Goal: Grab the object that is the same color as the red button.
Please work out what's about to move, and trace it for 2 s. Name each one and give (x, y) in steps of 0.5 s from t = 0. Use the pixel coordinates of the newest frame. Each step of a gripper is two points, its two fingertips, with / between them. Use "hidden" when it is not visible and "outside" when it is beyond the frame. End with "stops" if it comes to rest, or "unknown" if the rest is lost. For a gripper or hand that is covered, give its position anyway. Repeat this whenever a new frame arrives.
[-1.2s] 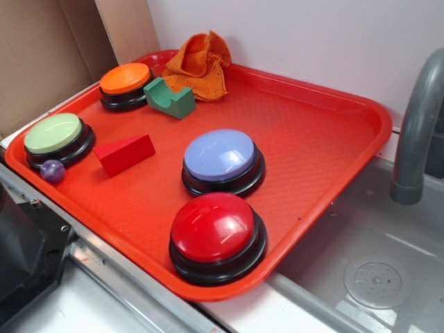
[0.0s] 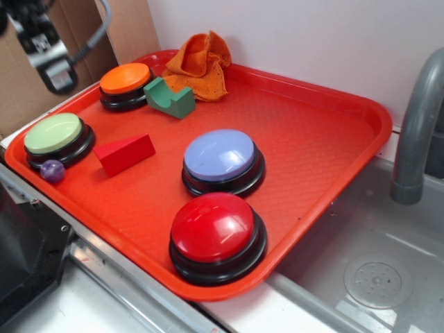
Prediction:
red triangular block: (125, 154) (125, 154) (125, 154) (124, 154) (112, 122)
robot's right gripper: (55, 55)/(73, 80) (98, 118)/(110, 144) (129, 146)/(136, 172) (128, 152)/(132, 168) (118, 125)/(128, 135)

